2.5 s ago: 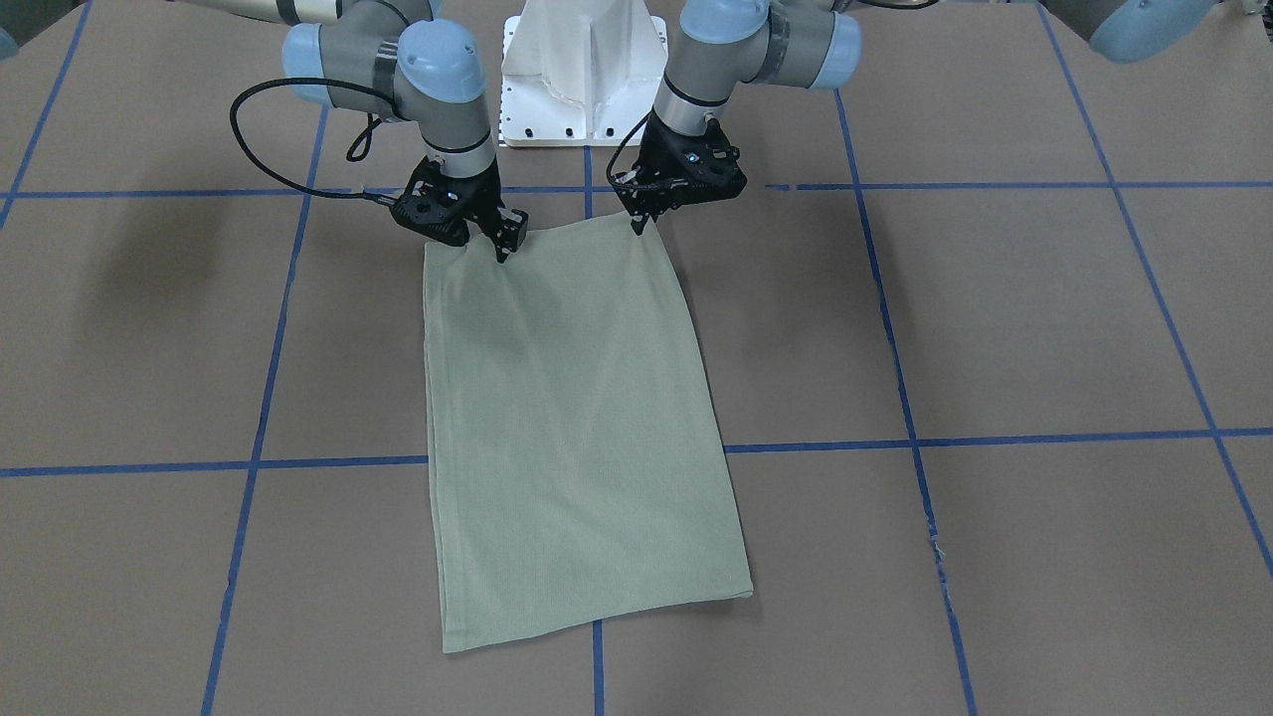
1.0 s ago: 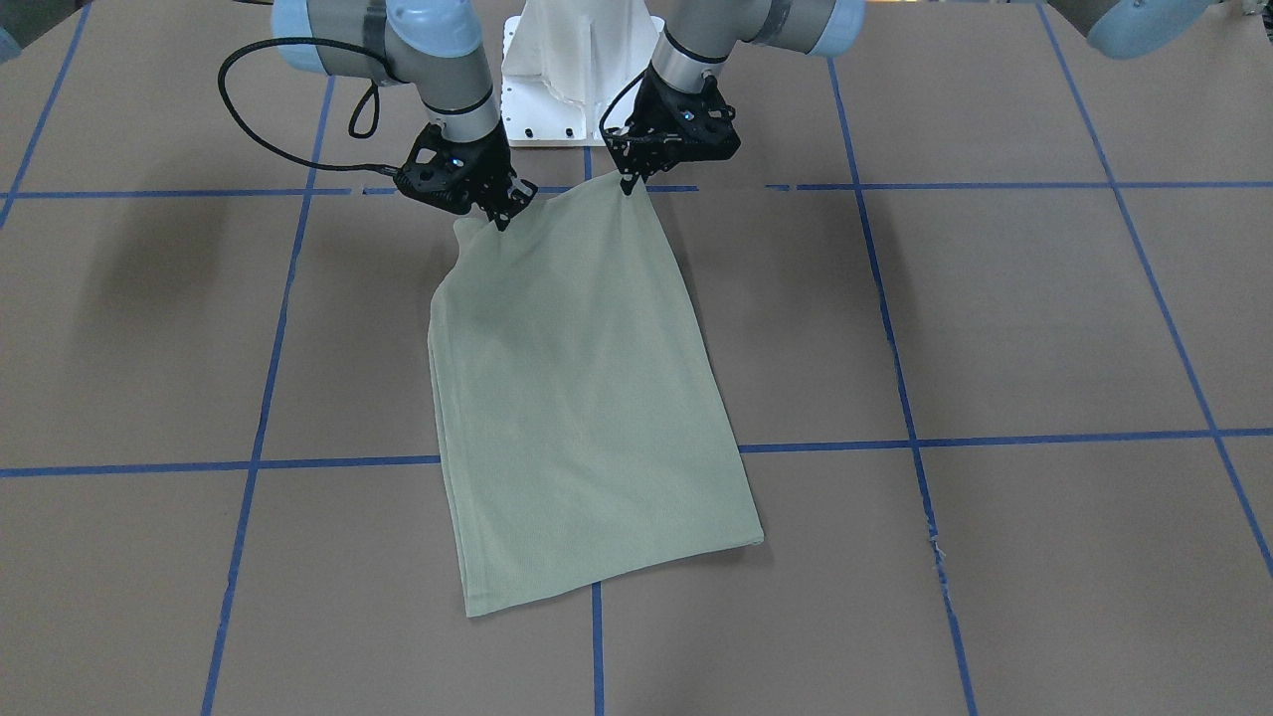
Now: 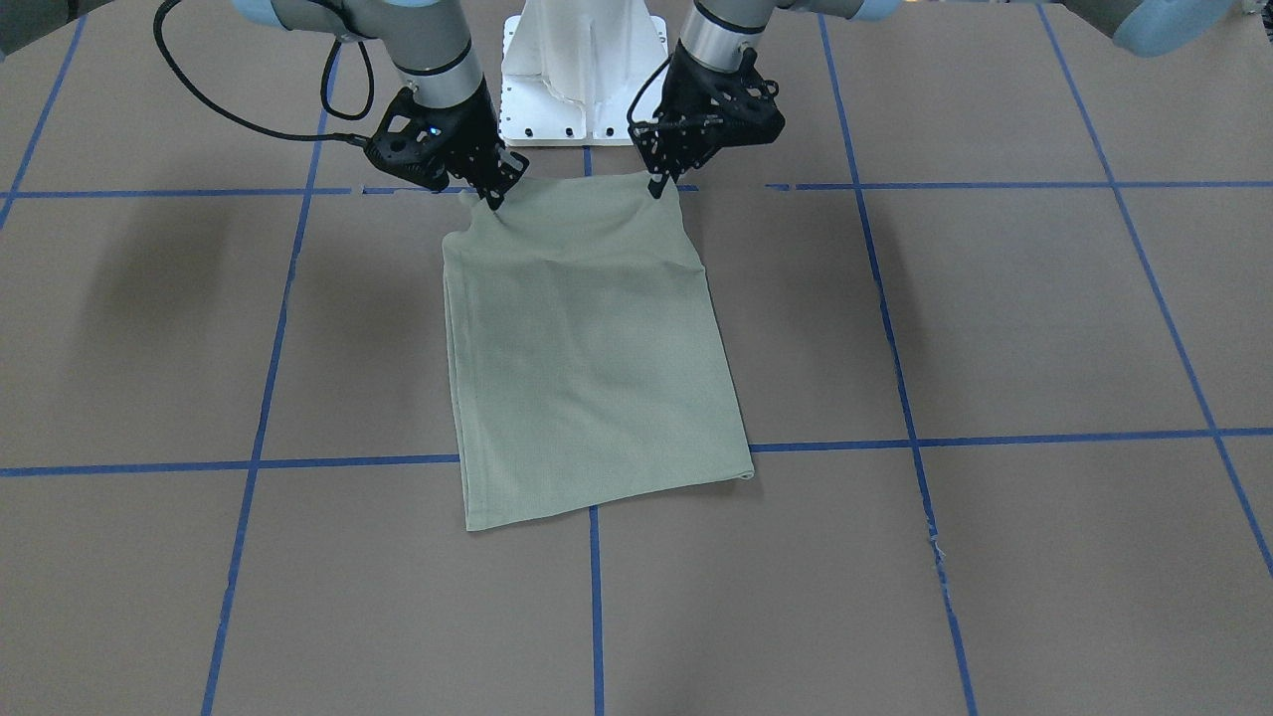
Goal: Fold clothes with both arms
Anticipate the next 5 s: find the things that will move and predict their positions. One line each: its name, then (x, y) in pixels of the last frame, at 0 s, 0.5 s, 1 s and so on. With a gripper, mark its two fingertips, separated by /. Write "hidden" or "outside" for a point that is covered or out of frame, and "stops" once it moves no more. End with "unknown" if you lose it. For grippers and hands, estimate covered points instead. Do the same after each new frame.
pale green cloth: (589, 354) (594, 382) (600, 410) stops
robot's left gripper: (665, 209)/(658, 210) (704, 318)/(697, 320) (710, 377)/(700, 381) (809, 454)/(757, 471) (870, 484)/(796, 502) (954, 497)/(876, 507) (983, 500)/(905, 509) (993, 503)/(915, 514) (993, 504)/(915, 514) (1008, 509)/(928, 520) (1128, 523)/(1037, 520)
robot's right gripper: (495, 213)/(491, 211) (515, 331)/(511, 329) (518, 411)/(515, 409) (509, 469)/(488, 456) (535, 473)/(474, 442) (608, 384)/(538, 366) (618, 386)/(548, 379) (604, 432)/(533, 427) (578, 502)/(503, 497) (551, 537)/(470, 532) (409, 526)/(317, 525)

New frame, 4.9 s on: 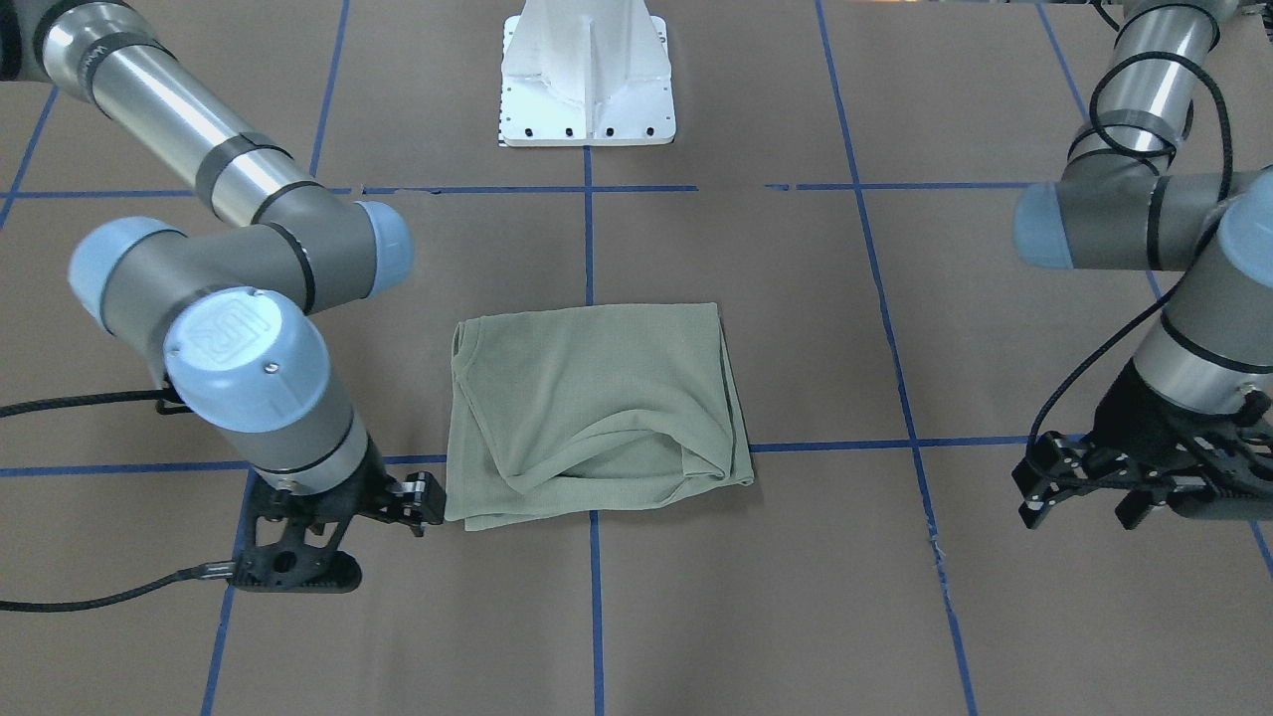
robot's left gripper: (1108, 523)/(1019, 523) outside/(1218, 475) outside outside outside outside outside outside outside stops
robot's right gripper: (436, 529)/(346, 527) (140, 503)/(35, 514) outside outside outside outside outside outside outside outside outside

